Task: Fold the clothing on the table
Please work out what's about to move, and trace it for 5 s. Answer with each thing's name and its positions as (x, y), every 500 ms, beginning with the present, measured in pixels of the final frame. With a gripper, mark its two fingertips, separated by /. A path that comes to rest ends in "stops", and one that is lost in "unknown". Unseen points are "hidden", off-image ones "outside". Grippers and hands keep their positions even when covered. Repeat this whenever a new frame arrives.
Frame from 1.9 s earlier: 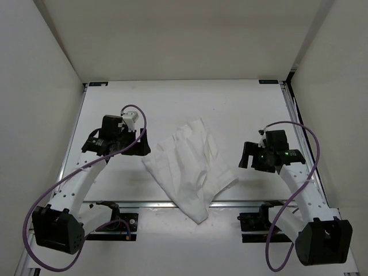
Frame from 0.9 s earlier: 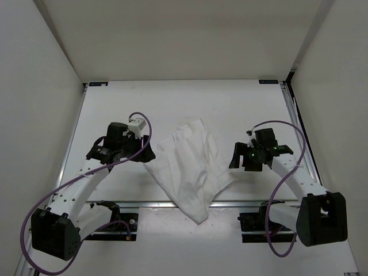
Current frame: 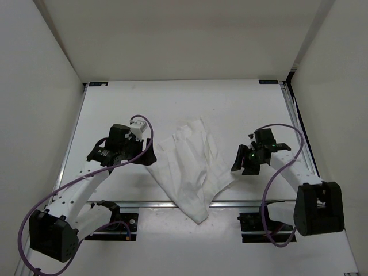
white pleated skirt: (190, 168) (192, 166) (205, 159) (217, 155) (224, 156) (224, 158) (224, 158) (224, 158) (224, 158) (197, 148) (186, 146)
robot's left gripper: (142, 156)/(156, 159) (144, 162)/(159, 165) (157, 156)/(171, 158) (162, 154)/(171, 155) (164, 155)/(164, 155) (162, 153)/(162, 153) (160, 157)/(173, 158) (165, 161)/(178, 161) (181, 165)/(186, 165) (152, 140)/(152, 140) (159, 142)/(174, 144)
robot's right gripper: (232, 170)/(242, 173) (233, 167)/(233, 167) (226, 147)/(226, 147) (260, 142)/(266, 144) (241, 174)/(241, 174) (197, 155)/(197, 155) (225, 137)/(235, 140) (247, 150)/(257, 155) (253, 154)/(263, 158) (255, 153)/(264, 158) (249, 155)/(258, 159)

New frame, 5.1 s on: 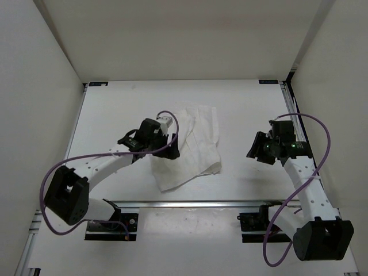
white pleated skirt: (185, 146) (185, 146) (185, 146) (187, 143) (192, 133) (197, 124) (193, 125) (178, 146) (170, 156) (167, 149) (167, 147)
robot's left gripper: (163, 151)/(178, 155) (154, 162)/(165, 162) (156, 161)/(167, 160) (158, 159)/(167, 157) (166, 161)/(166, 161) (210, 95)/(210, 95) (158, 144)/(158, 144) (136, 179)/(152, 172) (141, 180)/(156, 174) (140, 152)/(157, 152) (164, 155)/(177, 159)
robot's right gripper: (247, 155)/(257, 159) (242, 155)/(251, 158) (242, 157)/(251, 160) (245, 157)/(254, 161) (246, 157)/(254, 160) (243, 160)/(251, 163) (243, 160)/(251, 163) (229, 163)/(237, 166) (222, 160)/(229, 162) (227, 150)/(234, 152) (225, 150)/(233, 151)

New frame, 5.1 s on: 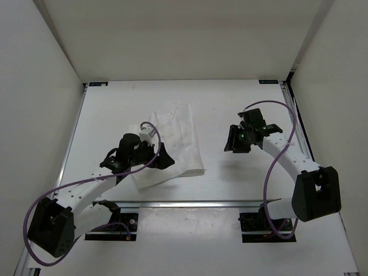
white pleated skirt: (167, 147) (167, 147) (167, 147) (166, 148) (166, 148) (166, 148) (166, 148) (176, 143) (189, 141) (190, 153) (198, 136)
robot's left gripper: (161, 158)/(174, 161) (154, 163)/(165, 163) (132, 172)/(142, 167) (132, 183)/(139, 179) (138, 181)/(138, 181) (136, 180)/(136, 180) (136, 180)/(136, 180) (142, 154)/(142, 154) (148, 125)/(148, 125) (138, 126)/(138, 126) (166, 108)/(166, 108)
robot's right gripper: (225, 150)/(232, 151) (223, 151)/(231, 152) (225, 154)/(233, 155) (226, 155)/(233, 156) (210, 156)/(217, 157) (200, 162)/(207, 163) (199, 169)/(202, 170) (218, 154)/(218, 154) (234, 148)/(234, 148) (238, 140)/(238, 140) (248, 119)/(248, 119)

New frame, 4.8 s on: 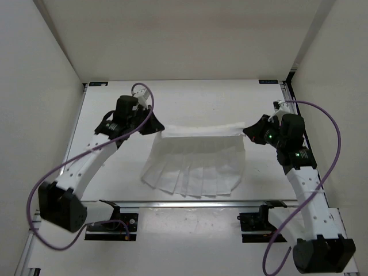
white pleated skirt: (195, 159) (202, 95) (194, 139) (190, 154) (191, 146) (191, 133) (191, 127) (191, 139) (188, 133) (179, 117) (170, 114)
robot's left gripper: (161, 126)/(161, 126) (160, 80)/(160, 80) (156, 162)/(156, 162) (150, 177)/(150, 177) (151, 160)/(151, 160) (159, 143)/(159, 143) (157, 137)/(157, 137) (150, 160)/(150, 160) (155, 136)/(155, 136) (145, 128)/(145, 128) (141, 122)/(141, 122)
robot's right gripper: (246, 130)/(246, 130) (250, 83)/(250, 83) (233, 165)/(233, 165) (229, 182)/(229, 182) (233, 164)/(233, 164) (234, 144)/(234, 144) (233, 138)/(233, 138) (230, 171)/(230, 171) (231, 137)/(231, 137) (234, 107)/(235, 109) (216, 114)/(216, 114)

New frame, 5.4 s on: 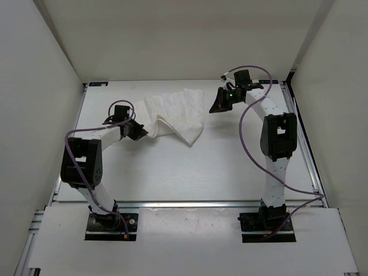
white pleated skirt: (172, 114) (169, 121) (168, 135) (169, 139) (170, 144) (169, 145) (171, 152) (175, 163) (176, 151) (174, 140) (174, 136)
robot's left gripper: (146, 133)/(146, 133) (143, 139)/(143, 139) (144, 160)/(144, 160) (143, 167)/(143, 167) (146, 169)/(146, 169) (145, 169)/(145, 169) (144, 171)/(144, 171) (141, 177)/(141, 177) (143, 162)/(143, 162) (141, 148)/(141, 148) (143, 149)/(143, 149)
robot's right gripper: (210, 112)/(210, 112) (199, 122)/(199, 122) (202, 135)/(202, 135) (214, 162)/(217, 163) (209, 177)/(214, 178) (208, 172)/(213, 173) (215, 179)/(215, 179) (217, 190)/(217, 190) (216, 158)/(216, 158) (212, 132)/(212, 132) (217, 143)/(217, 143)

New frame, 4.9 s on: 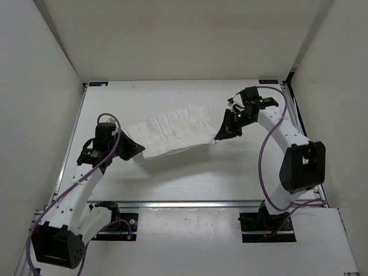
white pleated skirt: (173, 133) (178, 152) (177, 155) (174, 148) stops
robot's left gripper: (143, 148)/(143, 148) (141, 158)/(141, 158) (144, 156)/(144, 156) (135, 134)/(139, 129) (140, 146)/(147, 141) (136, 152)/(143, 147) (134, 153)/(141, 148) (133, 154)/(140, 149) (122, 141)/(127, 136) (125, 139)/(125, 139) (131, 138)/(131, 138)
robot's right gripper: (215, 139)/(215, 139) (218, 149)/(218, 149) (210, 135)/(210, 135) (214, 119)/(216, 120) (222, 163)/(225, 165) (213, 144)/(216, 146) (204, 147)/(206, 149) (207, 149)/(210, 151) (203, 154)/(205, 155) stops

